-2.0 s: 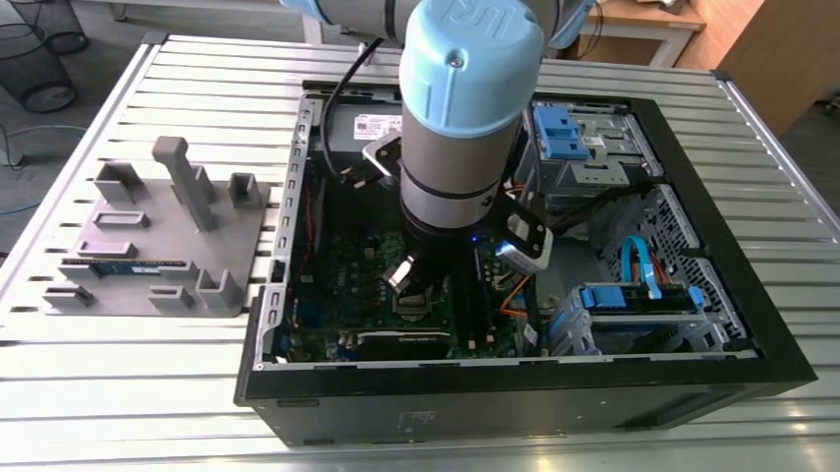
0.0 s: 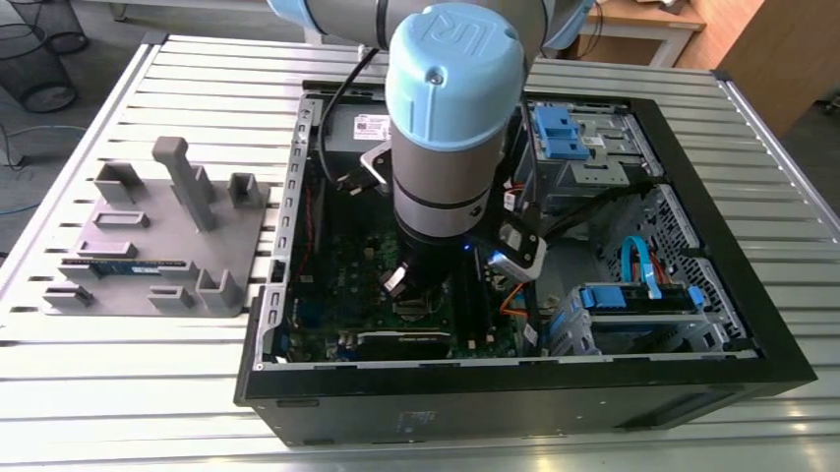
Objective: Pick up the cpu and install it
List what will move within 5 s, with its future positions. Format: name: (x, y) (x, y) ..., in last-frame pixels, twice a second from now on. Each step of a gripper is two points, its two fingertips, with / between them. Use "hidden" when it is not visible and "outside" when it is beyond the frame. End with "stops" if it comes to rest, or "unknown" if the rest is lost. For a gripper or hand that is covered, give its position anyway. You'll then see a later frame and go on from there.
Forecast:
gripper: (435, 295)/(435, 295) (435, 295)/(435, 296) (436, 295)/(436, 296) (437, 296)/(437, 296) (437, 298)/(437, 298) (437, 301)/(437, 302) (438, 303)/(438, 303) (442, 304)/(441, 304) stops

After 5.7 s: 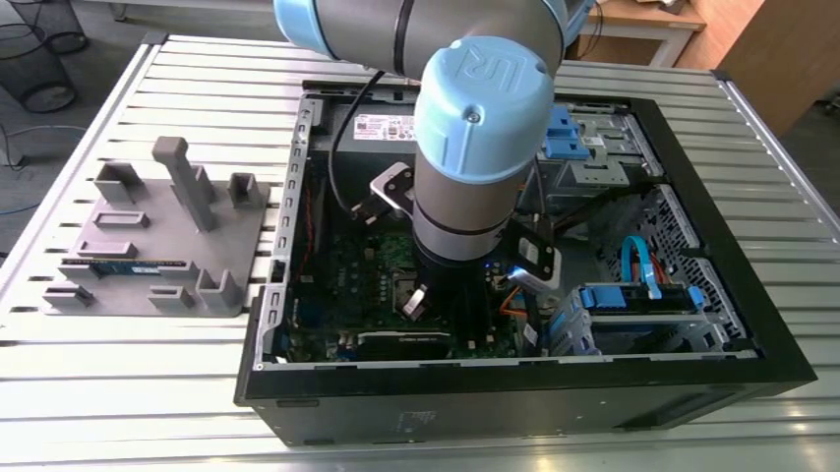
gripper: (445, 310)/(445, 310) (444, 309)/(443, 310) (441, 309)/(441, 310) (442, 307)/(441, 307) (443, 302)/(442, 302) (445, 295)/(444, 295) (445, 290)/(445, 291) (444, 290)/(444, 291) (440, 291)/(440, 291) (438, 290)/(437, 290) (428, 288)/(428, 288)

